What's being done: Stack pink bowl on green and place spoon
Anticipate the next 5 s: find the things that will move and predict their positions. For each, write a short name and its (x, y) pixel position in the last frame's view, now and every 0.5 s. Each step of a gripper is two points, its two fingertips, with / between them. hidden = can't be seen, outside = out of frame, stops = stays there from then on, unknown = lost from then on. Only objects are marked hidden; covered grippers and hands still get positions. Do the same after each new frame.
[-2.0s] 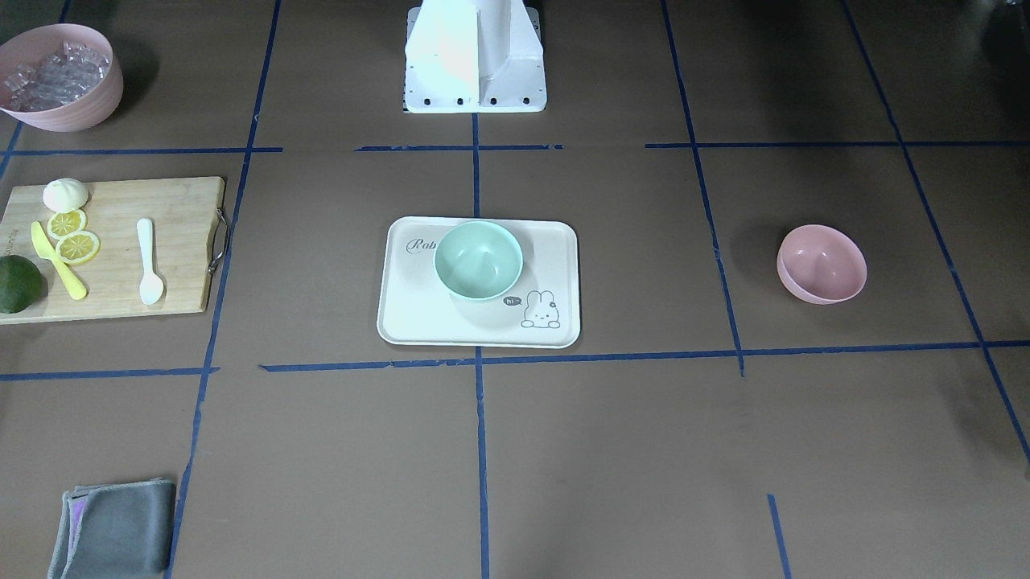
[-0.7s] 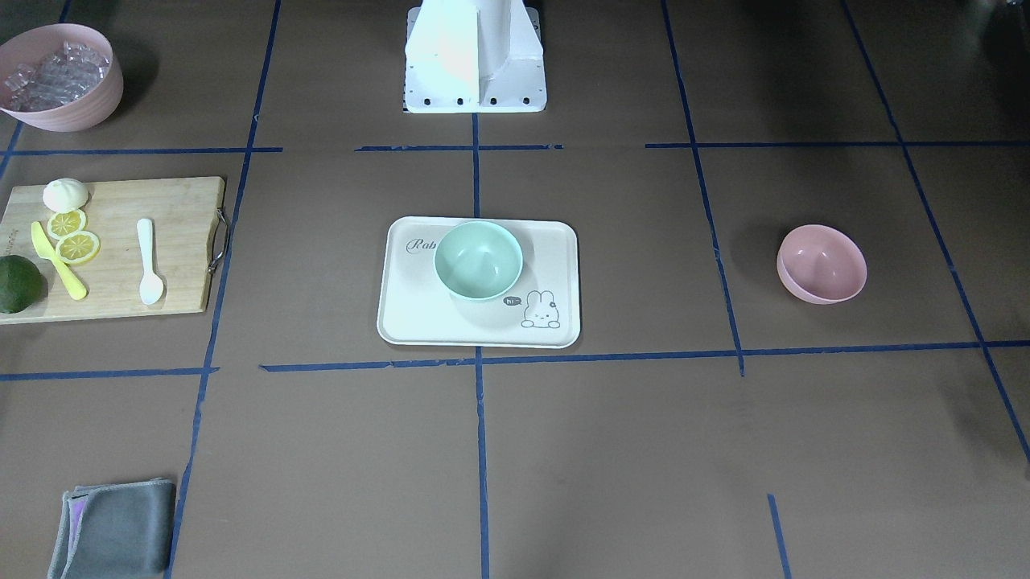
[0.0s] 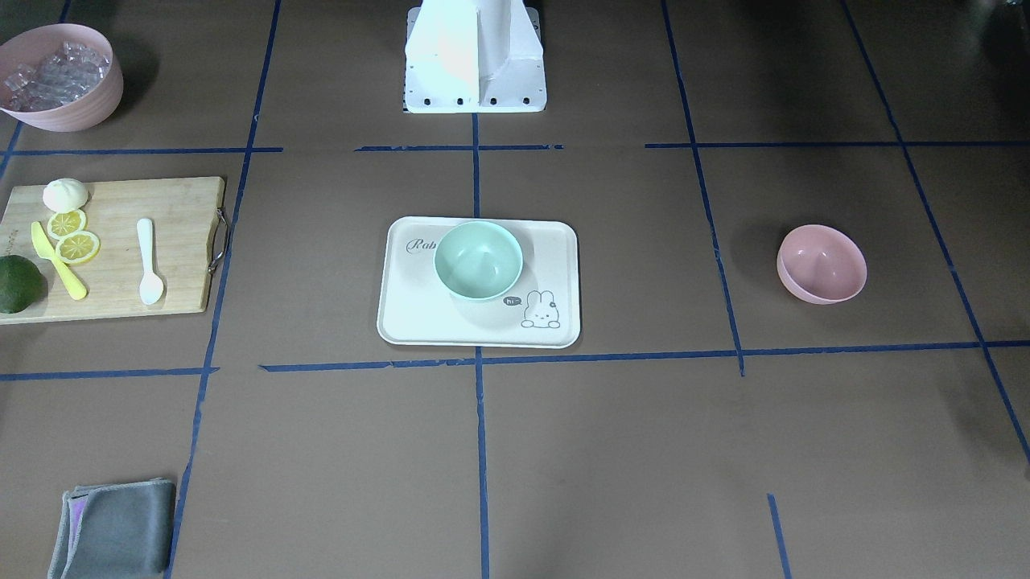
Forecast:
small pink bowl: (821, 264) (821, 264) (821, 264) (821, 264) (821, 264) (821, 264) (821, 264) (819, 263) (806, 262) (794, 261) (761, 257)
robot's left gripper: outside outside outside/(1017, 204) (996, 219)/(942, 221) (938, 244)/(888, 251) (901, 255)/(855, 263) (874, 254)/(833, 261) (849, 258)/(844, 259) (848, 239)/(846, 239) (835, 234)/(833, 235) (801, 248)/(798, 249)

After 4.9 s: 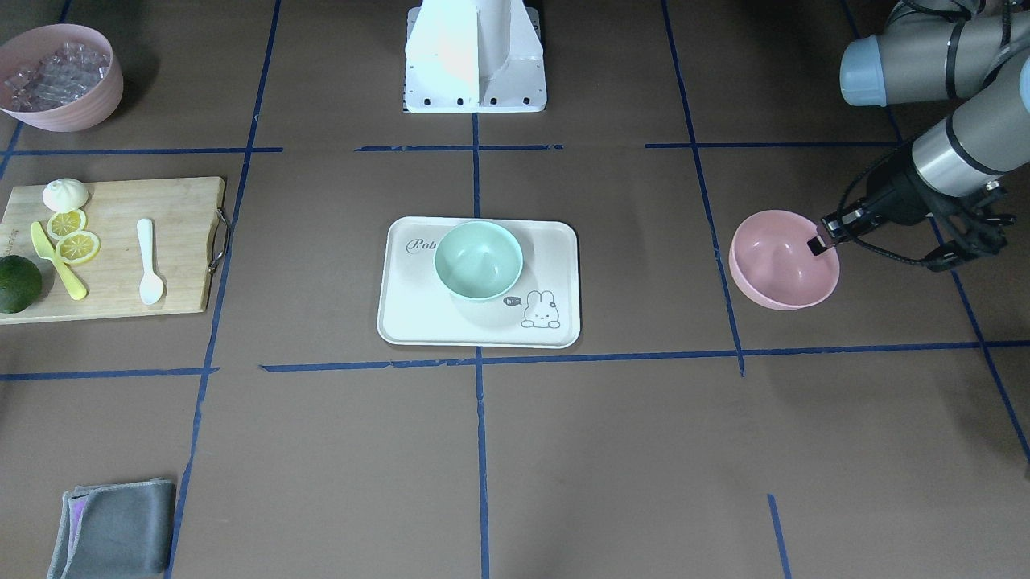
small pink bowl: (784, 261) (672, 245) (584, 227) (531, 222) (510, 232) (489, 243) (482, 248) (481, 250) stops
robot's left gripper: (813, 249)/(811, 250) (708, 232)/(705, 233) (616, 211)/(613, 212) (551, 205)/(549, 206) (532, 223)/(529, 224) (521, 236)/(518, 237) (519, 236)/(516, 237) (519, 239)/(516, 240) (516, 241)/(513, 241) stops
robot's right gripper: outside outside outside (12, 227)/outside stops

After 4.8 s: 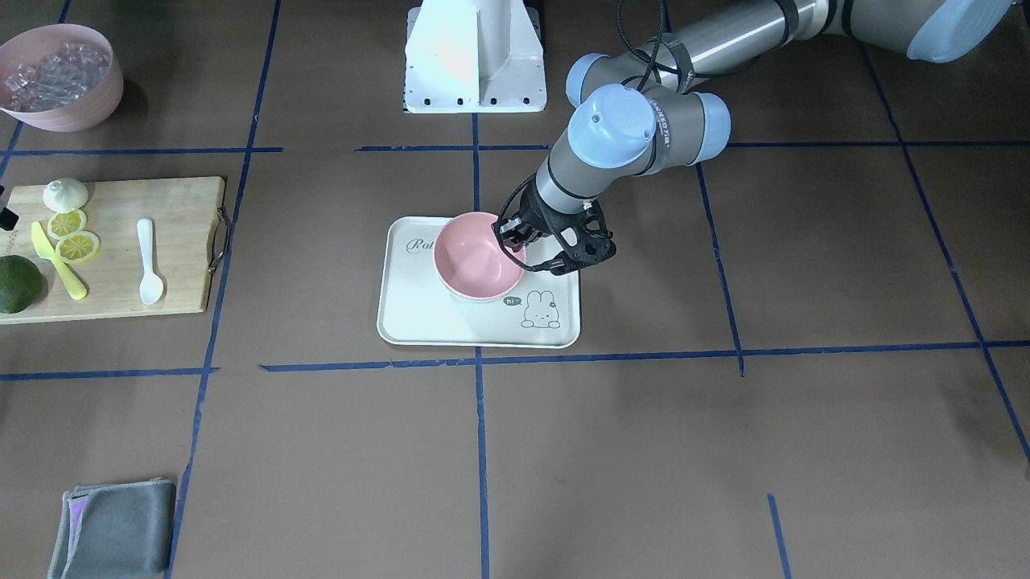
robot's left gripper: (515, 246)/(513, 247) (523, 243)/(500, 249) (550, 242)/(500, 257) (605, 220)/(551, 236) (664, 183)/(607, 195) (702, 179)/(644, 189) (749, 167)/(688, 172) (787, 165)/(725, 167) (797, 166)/(734, 169) stops
robot's right gripper: (13, 224)/outside (14, 221)/outside (13, 223)/outside (29, 230)/outside (93, 236)/(28, 240) (143, 237)/(81, 242) (162, 251)/(101, 256) (165, 256)/(105, 261) (170, 263)/(120, 267) stops

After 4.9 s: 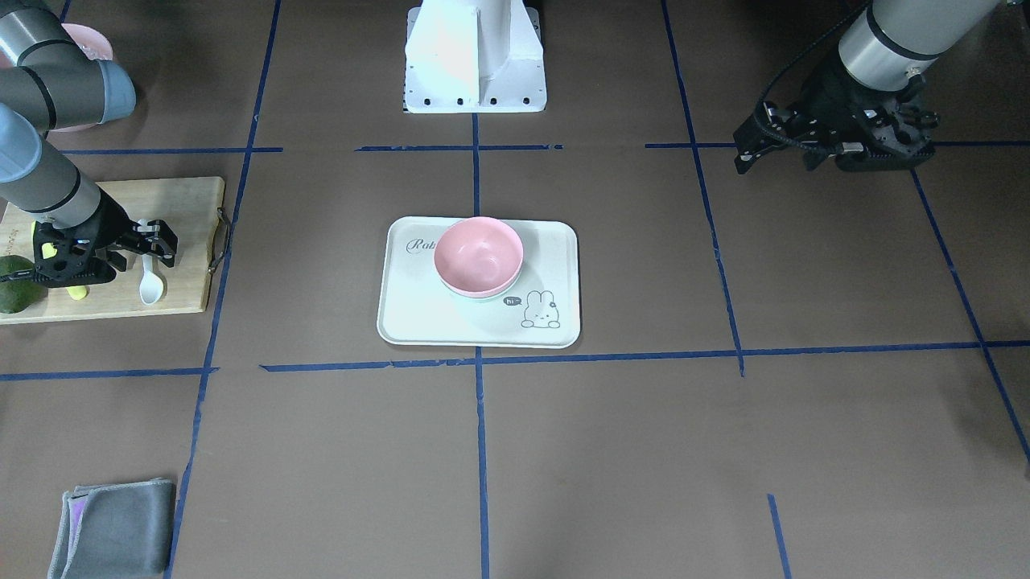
white plastic spoon: (148, 264) (149, 263) (151, 261) (162, 244) (211, 223) (306, 225) (401, 228) (470, 231) (473, 235) (475, 239) (476, 243)
robot's left gripper: (802, 166)/(739, 169) (805, 167)/(742, 170) (807, 166)/(744, 170) (809, 167)/(746, 170) (849, 177)/(783, 170) (895, 183)/(828, 177) (911, 198)/(844, 196) (915, 203)/(848, 203) stops
robot's right gripper: (172, 263)/(127, 267) (168, 264)/(131, 267) (156, 265)/(147, 266) (164, 241)/(154, 242) (210, 218)/(199, 219) (329, 199)/(319, 200) (426, 207)/(416, 207) (482, 231)/(473, 230) (487, 227)/(478, 226) (487, 224)/(473, 221) (504, 224)/(449, 213)

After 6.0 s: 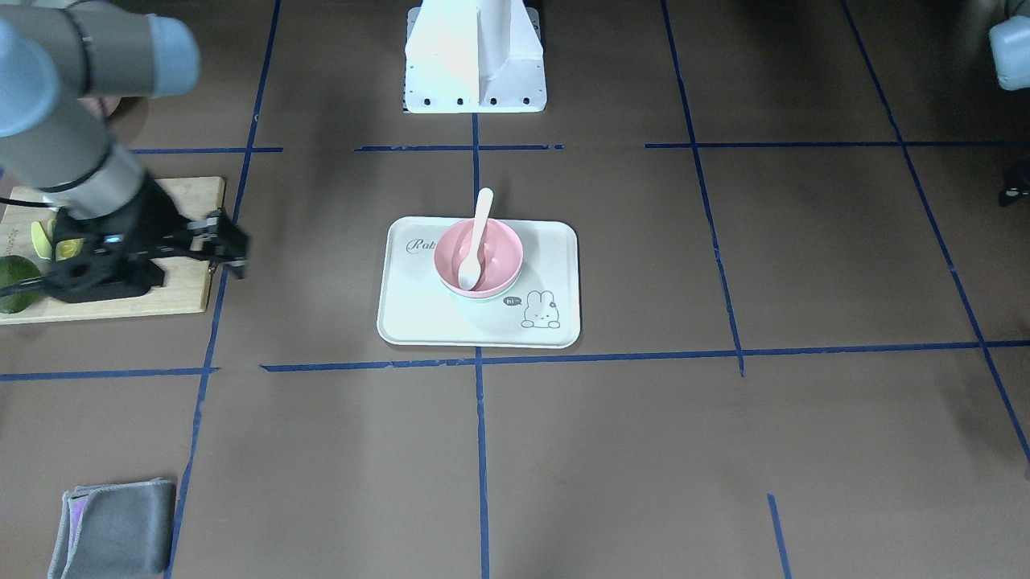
robot's left gripper: outside/(1002, 202) outside outside outside outside outside outside stops
robot's right gripper: (241, 272)/(169, 279) (25, 262)/outside outside outside outside outside outside outside outside outside outside

